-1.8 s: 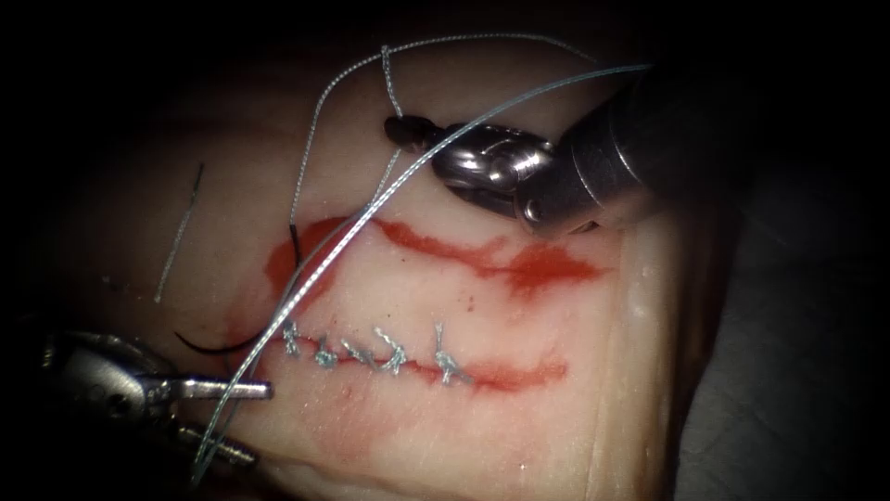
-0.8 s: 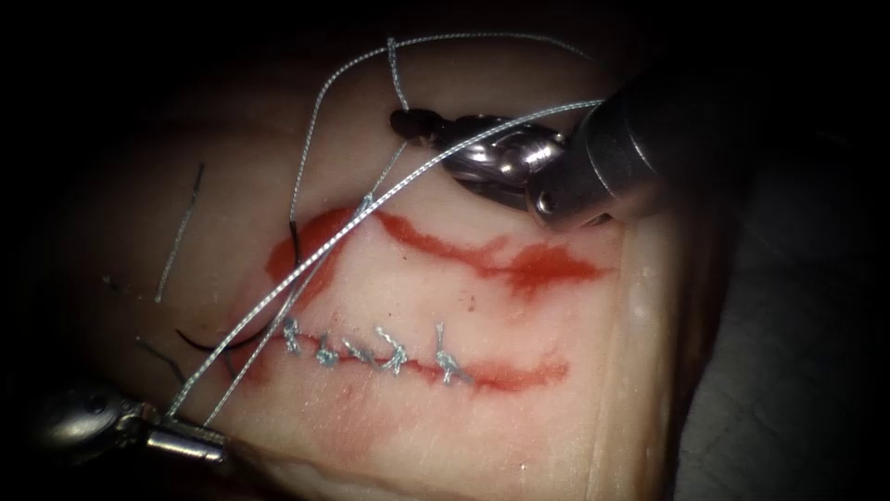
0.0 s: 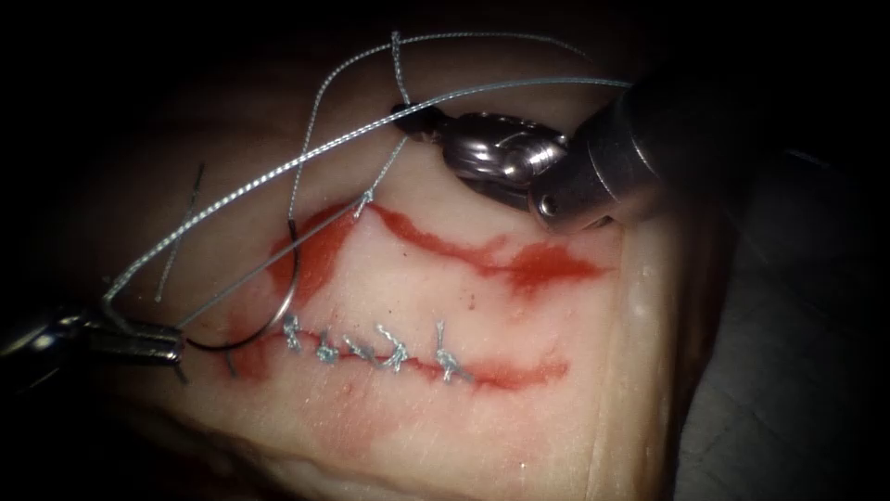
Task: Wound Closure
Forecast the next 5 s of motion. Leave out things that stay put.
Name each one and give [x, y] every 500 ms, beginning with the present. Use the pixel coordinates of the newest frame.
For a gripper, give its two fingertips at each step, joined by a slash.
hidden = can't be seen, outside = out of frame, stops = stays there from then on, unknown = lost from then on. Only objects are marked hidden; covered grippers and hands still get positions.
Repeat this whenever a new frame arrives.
light blue suture thread: [348, 156] [359, 141] [371, 126] [382, 111] [396, 100] [406, 93] [406, 108] [395, 124] [397, 118] [403, 107] [399, 105]
left gripper: [184, 338]/[181, 356] [259, 232]/[257, 247] [334, 126]/[333, 137] [409, 19]/[409, 28] [367, 80]/[367, 87] [335, 132]/[335, 140] [341, 172]/[341, 181] [352, 192]/[352, 202] [349, 171]/[350, 180] [343, 141]/[345, 150] [351, 102]/[353, 110]
right gripper: [392, 116]/[395, 109] [368, 120]/[385, 100] [344, 125]/[375, 92] [320, 129]/[364, 84] [309, 129]/[332, 105] [307, 129]/[312, 122] [324, 134]/[330, 127] [334, 141]/[339, 134] [343, 143]/[349, 136] [353, 144]/[358, 137] [352, 176]/[357, 169]

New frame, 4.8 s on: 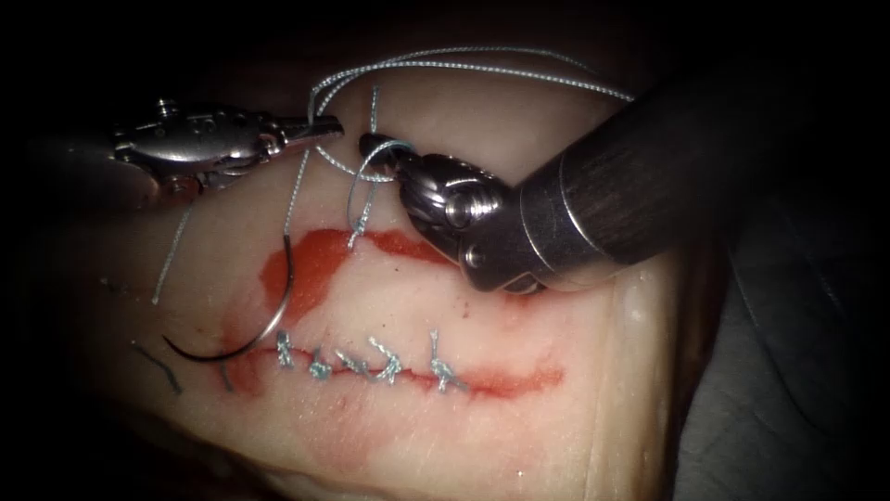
light blue suture thread: [406, 100] [390, 113] [373, 126] [379, 128] [379, 128] [377, 130] [368, 135] [357, 139] stops
left gripper: [339, 122]/[342, 132] [368, 71]/[369, 78] [396, 19]/[396, 23] [420, 11]/[420, 16] [429, 25]/[429, 30] [431, 29]/[431, 34] [432, 29]/[432, 35] outside outside outside outside
right gripper: [359, 145]/[364, 138] [341, 224]/[346, 216] [323, 303]/[328, 293] [309, 316]/[312, 307] [290, 320]/[294, 311] [278, 329]/[282, 319] [296, 329]/[311, 298] [332, 276]/[368, 220] [323, 198]/[368, 157] [303, 186]/[350, 149] [281, 188]/[329, 153]

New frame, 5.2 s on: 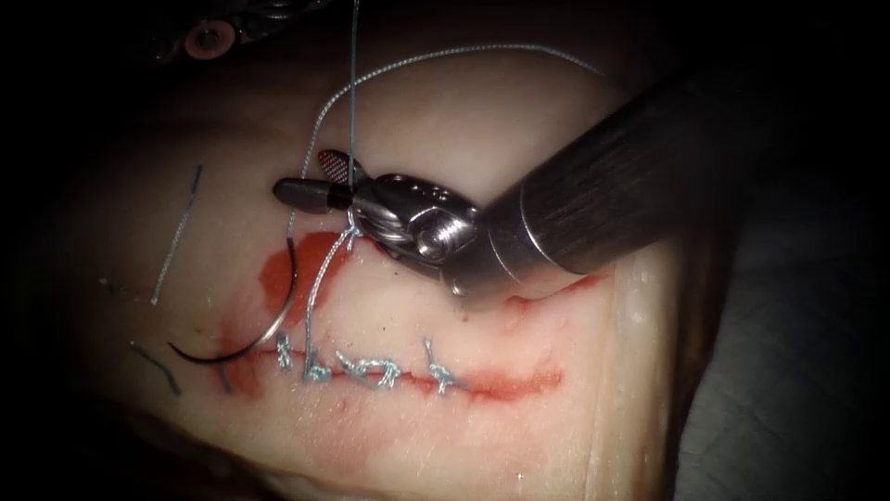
curved suture needle: [264, 331] [264, 331] [264, 331] [264, 331] [268, 323] [271, 314] stops
right gripper: [273, 189]/[320, 154] [271, 191]/[313, 161] [269, 193]/[307, 168] [267, 195]/[300, 175] [268, 197]/[306, 176] [269, 199]/[311, 177] [271, 197]/[315, 172] [273, 191]/[318, 164] [268, 182]/[297, 163] [273, 169]/[278, 162] [280, 174]/[294, 162]

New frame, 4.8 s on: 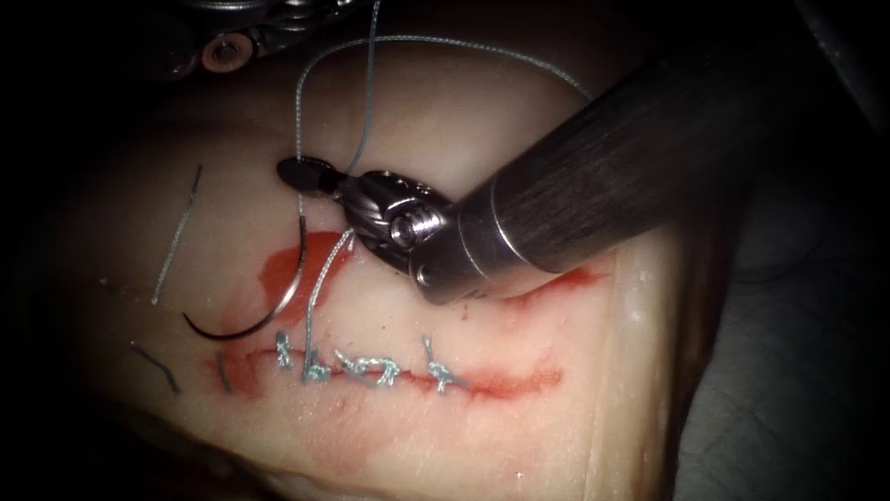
curved suture needle: [277, 308] [274, 318] [273, 324] stops
light blue suture thread: [367, 131] [360, 138] [354, 130] [350, 100] stops
left gripper: outside outside outside [291, 78]/[289, 85] [268, 135]/[261, 142] [231, 159]/[214, 169] [321, 253]/[267, 274] [337, 286]/[286, 311] [332, 292]/[294, 315] [324, 280]/[300, 296] [316, 268]/[306, 277]
right gripper: [277, 170]/[282, 163] [285, 180]/[313, 161] [306, 172]/[348, 146] [349, 135]/[391, 110] [348, 129]/[390, 105] [351, 132]/[393, 107] [354, 131]/[395, 107] [351, 132]/[392, 108] [347, 134]/[389, 110] [345, 137]/[386, 112] [343, 141]/[384, 115]

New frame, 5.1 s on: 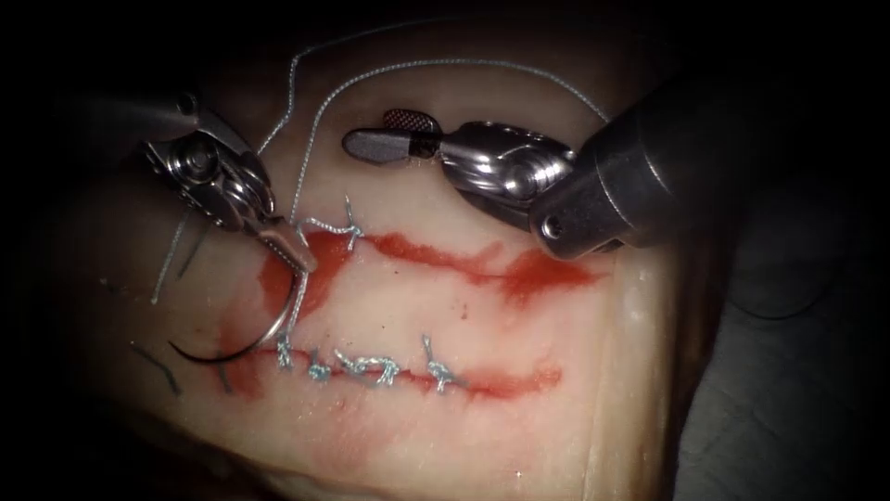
curved suture needle: [267, 328] [266, 329] [266, 330] [266, 330] [266, 330] [266, 330] [266, 330] [266, 330] [263, 253] stops
light blue suture thread: [350, 95] [352, 98] [358, 100] [363, 102] [365, 105] [366, 106] [366, 106] [366, 106] [410, 118] stops
left gripper: [314, 266]/[307, 273] [278, 184]/[270, 191] [282, 141]/[273, 147] [311, 133]/[301, 139] [336, 128]/[326, 135] [346, 127]/[337, 134] stops
right gripper: [342, 142]/[384, 116] [358, 171]/[397, 130] [354, 198]/[392, 149] [329, 205]/[369, 156] [300, 198]/[343, 152] [283, 186]/[326, 147] [276, 193]/[315, 161] [273, 205]/[305, 180] [277, 193]/[286, 182] [266, 206]/[296, 180] [270, 211]/[303, 183]

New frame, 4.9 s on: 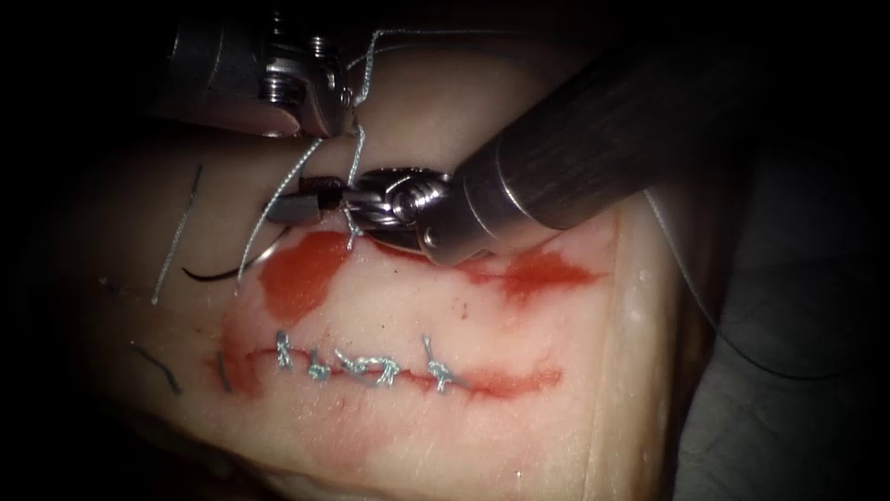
light blue suture thread: [410, 118] [407, 110] [404, 101] [399, 96] [388, 94] [378, 91] [401, 100] [433, 111] [452, 118] stops
short suture offcut: hidden hidden [314, 129] [276, 148] [220, 161] [163, 174] [157, 185] [163, 194] [169, 202] [174, 205] [180, 208]
left gripper: [355, 129]/[345, 136] [337, 125]/[329, 132] [320, 120]/[312, 127] [276, 138]/[268, 145] [222, 156]/[214, 163] [168, 175]/[161, 181] [161, 186]/[155, 192] [167, 195]/[161, 201] [167, 209]/[165, 206] [159, 230]/[166, 207] [152, 250]/[167, 209]
right gripper: [264, 212]/[298, 184] [293, 210]/[325, 180] [322, 208]/[352, 177] [352, 202]/[382, 169] [362, 196]/[392, 163] [372, 189]/[401, 157] [373, 188]/[402, 156] [372, 189]/[401, 156] [370, 188]/[399, 155] [365, 186]/[395, 151] [361, 184]/[392, 148]

